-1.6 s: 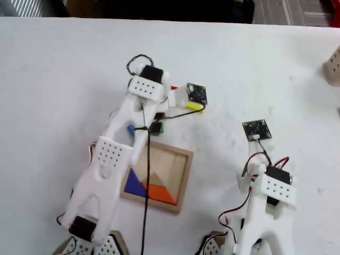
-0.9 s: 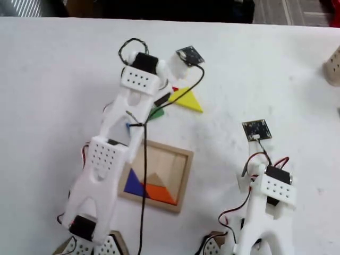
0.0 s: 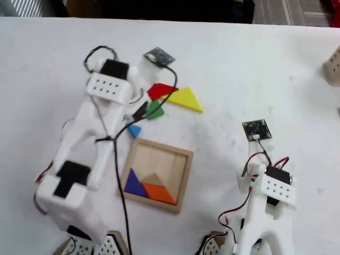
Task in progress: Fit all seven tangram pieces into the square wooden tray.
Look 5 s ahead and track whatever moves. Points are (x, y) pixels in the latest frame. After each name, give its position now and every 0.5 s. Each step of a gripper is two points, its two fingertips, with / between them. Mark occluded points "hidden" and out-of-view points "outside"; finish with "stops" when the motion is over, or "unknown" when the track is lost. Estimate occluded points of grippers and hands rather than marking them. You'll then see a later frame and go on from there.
green square piece: (154, 110) (154, 110) (154, 110) (154, 110) (154, 110) (154, 110) (154, 110) hidden (179, 135) hidden hidden
left gripper: (131, 120)/(125, 114) (103, 147)/(96, 143) (76, 174)/(68, 171) (70, 169)/(62, 168) (63, 164)/(55, 165) (59, 161)/(52, 163) stops
right gripper: (241, 190)/(249, 189) (236, 186)/(244, 184) (231, 182)/(240, 180) (204, 155)/(213, 151) (177, 128)/(187, 123) (161, 113)/(170, 106) (156, 115)/(167, 106) (149, 117)/(163, 106) (171, 136)/(184, 127) (170, 140)/(184, 131) (169, 144)/(183, 135)

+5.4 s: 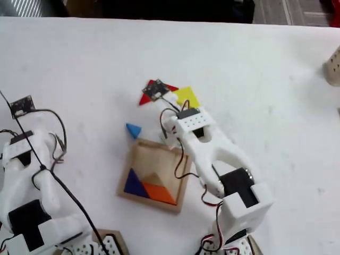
green square piece: hidden hidden hidden (178, 137) hidden hidden hidden hidden (153, 155) (153, 155) hidden
left gripper: (62, 160)/(54, 162) (63, 160)/(54, 161) (64, 159)/(55, 161) (64, 159)/(56, 160) (65, 159)/(56, 160) (65, 158)/(57, 160) (66, 158)/(57, 160) (66, 158)/(58, 160) (77, 158)/(68, 159) (120, 156)/(112, 154) (141, 159)/(134, 156)
right gripper: (169, 147)/(183, 138) (169, 145)/(183, 137) (170, 144)/(184, 135) (168, 144)/(183, 135) (160, 152)/(174, 142) (152, 159)/(166, 148) (145, 165)/(159, 154) (158, 162)/(171, 153) (208, 152)/(222, 150) (223, 163)/(235, 162) (228, 167)/(239, 166)

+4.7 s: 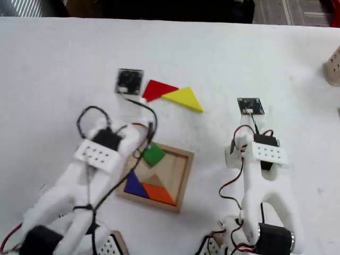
green square piece: (153, 155) hidden hidden (144, 171) (141, 175) (137, 181) (135, 182) stops
square wooden tray: (156, 176) (156, 176) (156, 176) (155, 176) (152, 179) (149, 183) stops
dark blue triangle: (135, 185) (135, 186) (135, 186) (135, 187) (133, 193) (131, 199) (130, 201) stops
orange parallelogram: (159, 194) (159, 194) (159, 194) (159, 194) (158, 197) (157, 200) stops
small tan triangle: (154, 181) (154, 181) (154, 181) (154, 182) (153, 185) (149, 188) stops
left gripper: (138, 155)/(130, 152) (143, 162)/(136, 159) (149, 169)/(143, 165) (150, 175)/(143, 171) (147, 179)/(140, 175) (144, 184)/(138, 178) (139, 182)/(133, 176) (134, 177)/(128, 172) (136, 182)/(129, 177) (137, 185)/(130, 180) (130, 180)/(123, 176)

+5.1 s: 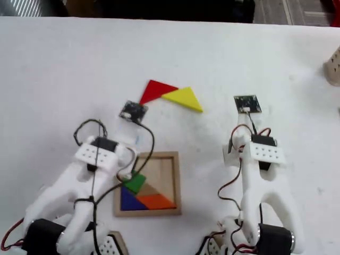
green square piece: (135, 183) (143, 183) (143, 183) (143, 183) (143, 183) (142, 182) (140, 184) stops
small tan triangle: (148, 190) (159, 188) (159, 188) (159, 188) (159, 188) (154, 189) (150, 192) stops
left gripper: (127, 178)/(121, 175) (134, 190)/(127, 184) (115, 171)/(107, 168) (98, 155)/(90, 155) (93, 153)/(85, 153) stops
right gripper: (227, 166)/(237, 166) (227, 166)/(237, 166) (211, 181)/(220, 177) (192, 193)/(200, 187) (164, 196)/(171, 189) (159, 196)/(165, 189) (155, 199)/(161, 192) (155, 198)/(161, 191) (156, 196)/(162, 189) (156, 196)/(162, 189) (153, 199)/(159, 192)

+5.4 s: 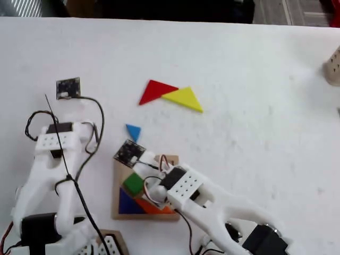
right gripper: (150, 202)/(156, 195) (149, 187)/(155, 180) (139, 186)/(146, 179) (138, 188)/(144, 181) (130, 188)/(136, 181) (124, 191)/(130, 183) (123, 193)/(129, 185) (123, 192)/(129, 184) (124, 190)/(129, 183) (124, 175)/(130, 168) (127, 154)/(134, 147)

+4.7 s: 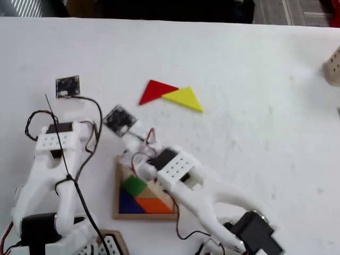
small light blue triangle: hidden hidden hidden hidden hidden hidden (137, 137) (136, 155) hidden hidden (126, 171)
right gripper: (124, 165)/(131, 158) (127, 151)/(136, 144) (128, 147)/(141, 137) (131, 144)/(144, 133) (129, 142)/(142, 131) (127, 140)/(139, 130) (131, 142)/(141, 133) (130, 159)/(142, 152) (122, 172)/(135, 169) (123, 176)/(137, 169) (157, 149)/(171, 145)

